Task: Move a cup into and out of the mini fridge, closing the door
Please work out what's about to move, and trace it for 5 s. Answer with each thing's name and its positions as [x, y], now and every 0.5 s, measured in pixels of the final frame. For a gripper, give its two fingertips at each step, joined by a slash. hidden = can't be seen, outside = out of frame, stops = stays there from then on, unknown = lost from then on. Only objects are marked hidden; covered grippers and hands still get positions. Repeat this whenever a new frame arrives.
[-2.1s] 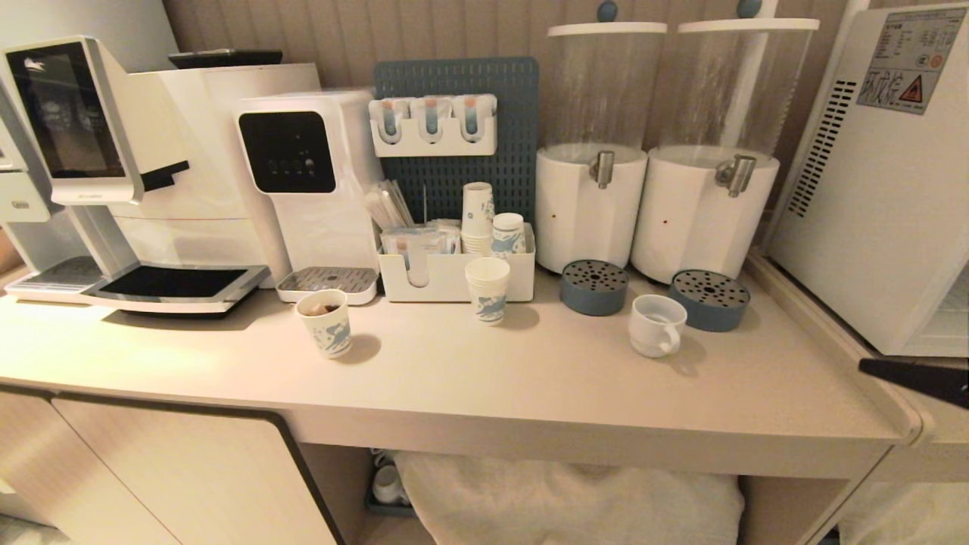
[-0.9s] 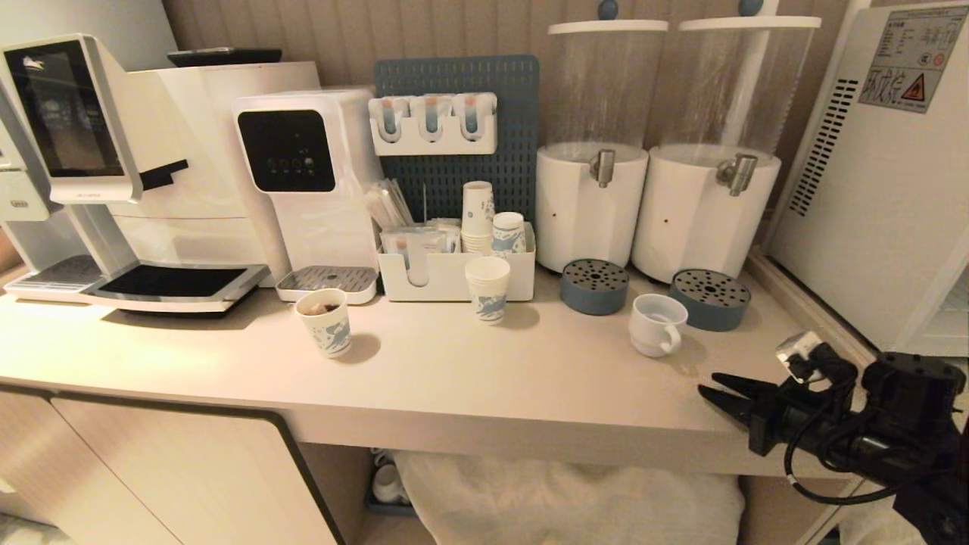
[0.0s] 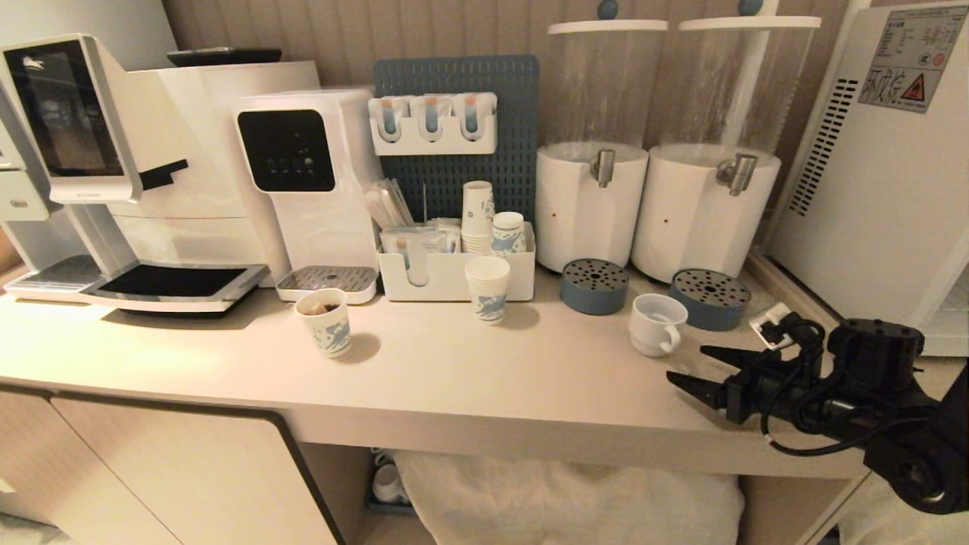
white ceramic mug: [656, 325] [656, 325] [656, 325] [656, 325] [656, 325] [656, 325] [654, 324] [654, 324] [666, 322] [703, 313] [800, 317]
robot's right gripper: [665, 377]/[699, 349] [651, 355]/[688, 328] [639, 346]/[676, 319] [634, 341]/[671, 315] [627, 333]/[663, 310] [622, 339]/[657, 315] [626, 337]/[654, 318] [628, 337]/[654, 320] [639, 334]/[665, 316] [669, 324]/[698, 306] [738, 328]/[771, 309]

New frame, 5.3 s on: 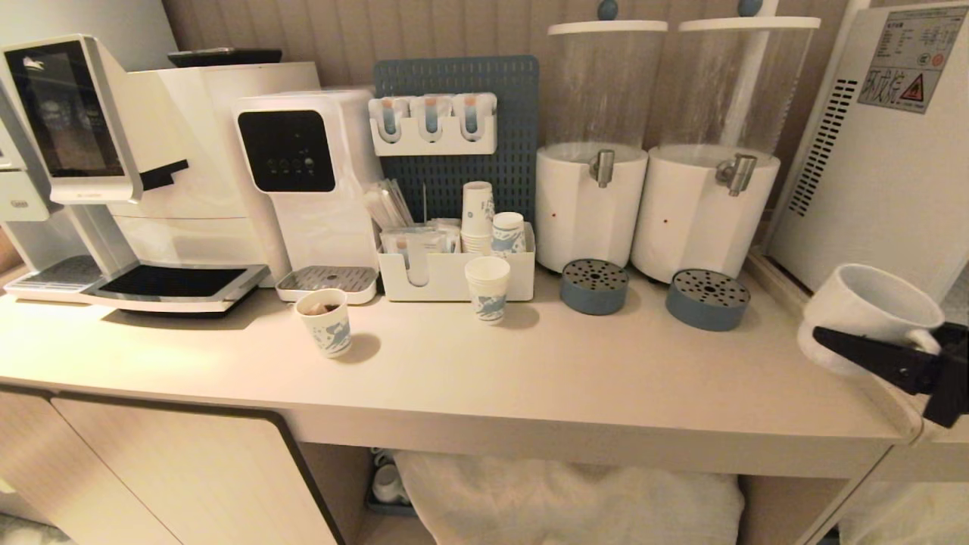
white ceramic mug: [868, 321] [941, 446] hidden hidden hidden hidden hidden hidden hidden hidden hidden
robot's right gripper: [813, 332]/[850, 312] [954, 438]/outside outside outside outside outside stops

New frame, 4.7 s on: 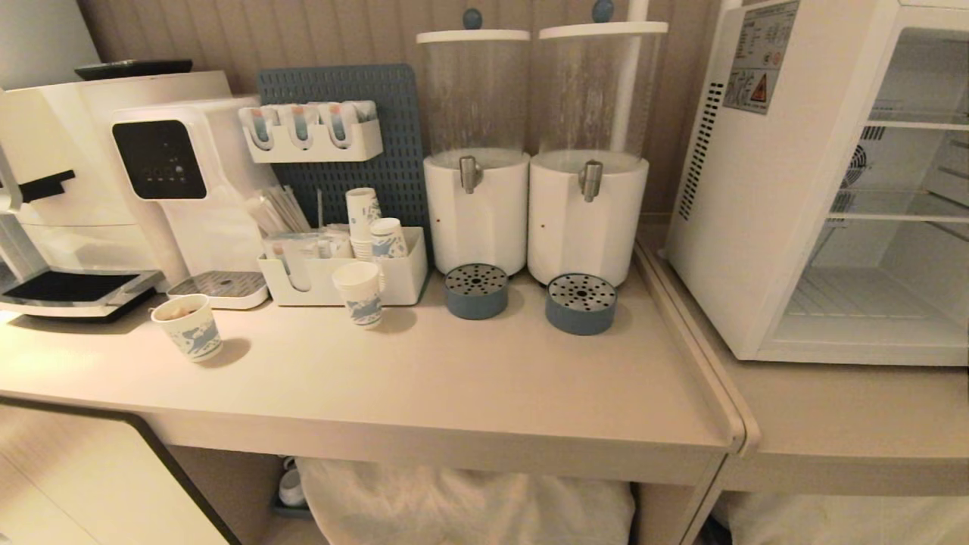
white ceramic mug: hidden hidden hidden hidden hidden hidden hidden [936, 307] [871, 283] [857, 282] [860, 285]
robot's right gripper: outside outside outside outside outside outside outside [890, 306]/[942, 303] [821, 279]/[870, 287] stops

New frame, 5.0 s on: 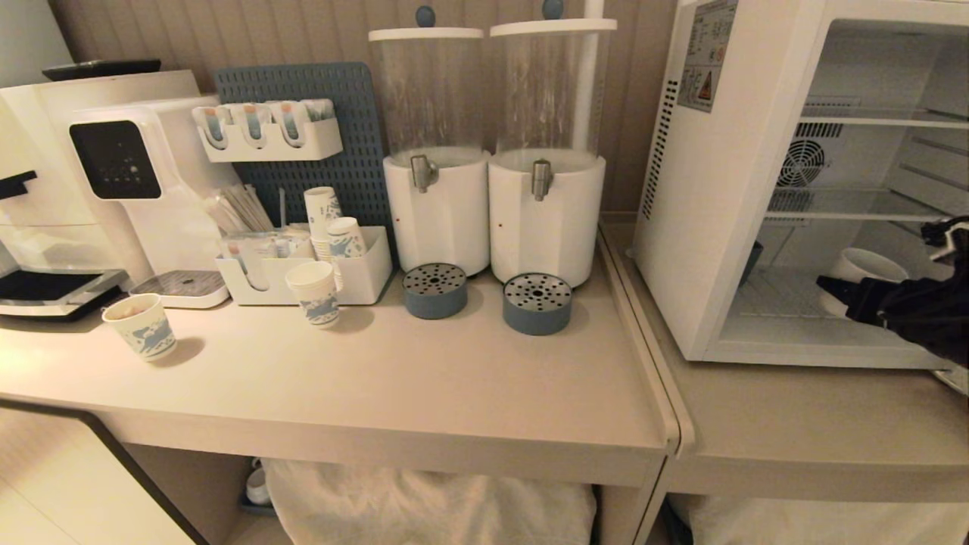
white ceramic mug: [860, 285] [849, 289] [836, 282] [825, 274] [819, 272] [813, 269] stops
robot's right gripper: [814, 280]/[865, 289] [804, 284]/[855, 292] [794, 279]/[842, 285] [778, 284]/[823, 290] [769, 288]/[813, 294] [765, 294]/[809, 300] [765, 305]/[801, 309] [760, 307]/[804, 312] [757, 310]/[812, 316] [758, 315]/[817, 323] [769, 319]/[834, 327]

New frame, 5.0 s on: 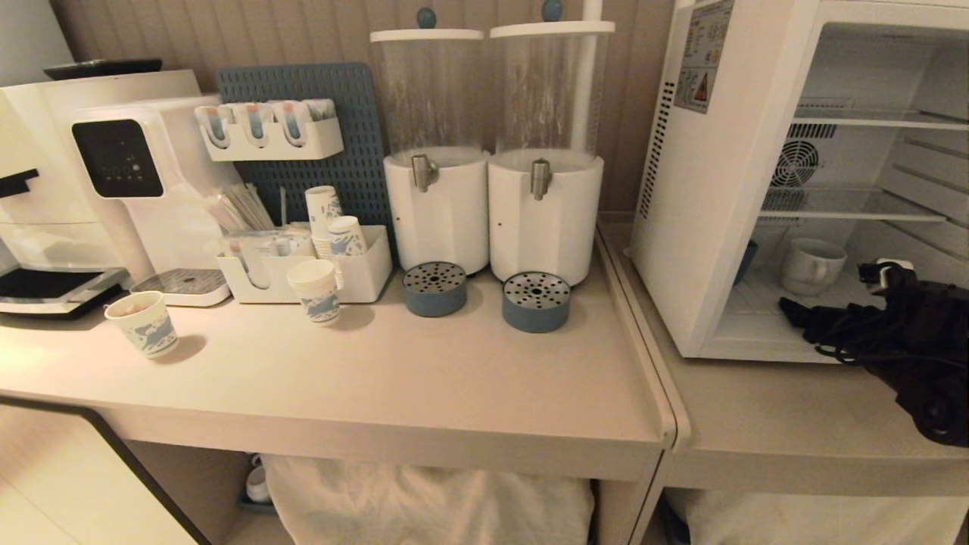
white ceramic mug: [812, 266] [812, 266] [813, 265] [813, 265] [813, 265] [813, 265] [813, 265] [810, 263] [796, 254] [773, 241] [747, 227]
robot's right gripper: [769, 319]/[834, 327] [794, 320]/[842, 326] [881, 293]/[882, 293] outside outside outside outside outside outside stops

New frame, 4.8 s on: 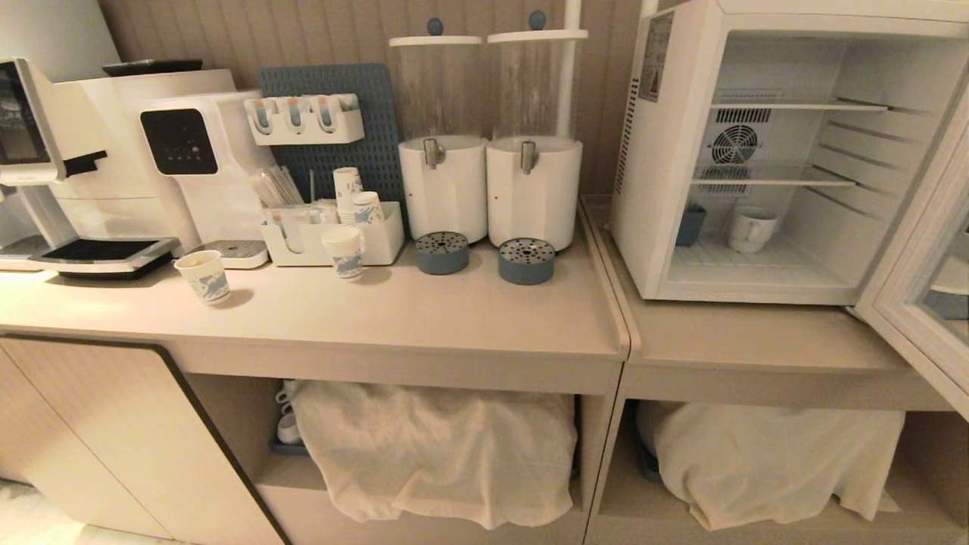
white ceramic mug: [751, 229] [740, 224] [707, 224] [670, 225] [624, 226] [593, 227] stops
robot's right gripper: outside outside outside outside outside outside outside outside outside outside [941, 374]/[942, 374]

